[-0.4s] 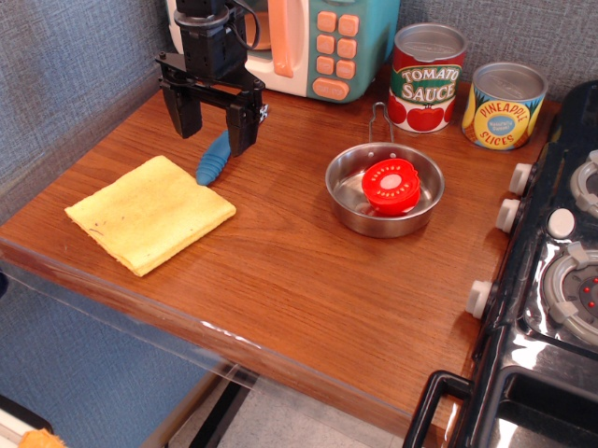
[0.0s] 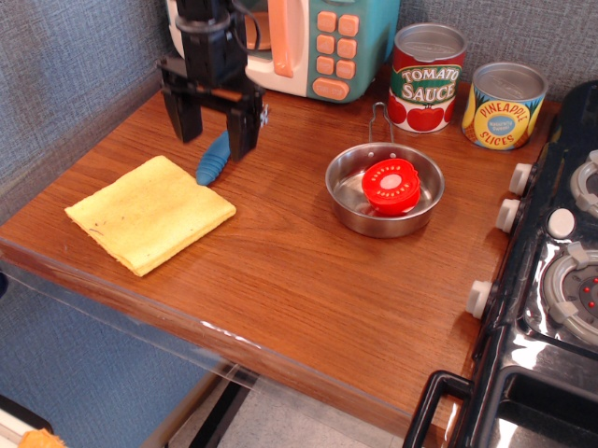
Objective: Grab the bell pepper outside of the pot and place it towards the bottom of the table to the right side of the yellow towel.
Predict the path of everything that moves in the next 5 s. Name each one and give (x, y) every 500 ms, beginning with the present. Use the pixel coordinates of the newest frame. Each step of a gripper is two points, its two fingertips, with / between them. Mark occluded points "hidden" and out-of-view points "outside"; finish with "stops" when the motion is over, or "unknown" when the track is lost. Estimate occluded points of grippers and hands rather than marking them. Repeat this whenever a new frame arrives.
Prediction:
red toy tomato half: (391, 187) (391, 187) (391, 187) (394, 187) (400, 188) (398, 191) (396, 187) (379, 152) (344, 163) (284, 241) (289, 289)
small steel pot: (385, 188) (385, 188) (385, 188) (385, 188) (385, 188) (383, 186) (381, 182) (379, 179) stops
black robot gripper: (189, 140)/(240, 159) (258, 136)/(311, 154) (328, 132)/(381, 150) (355, 146)/(408, 166) (353, 171)/(405, 194) (359, 188)/(410, 209) (371, 194)/(410, 209) (353, 159)/(392, 175) (316, 168)/(353, 186) (252, 242)/(284, 266) (257, 285)/(286, 315)

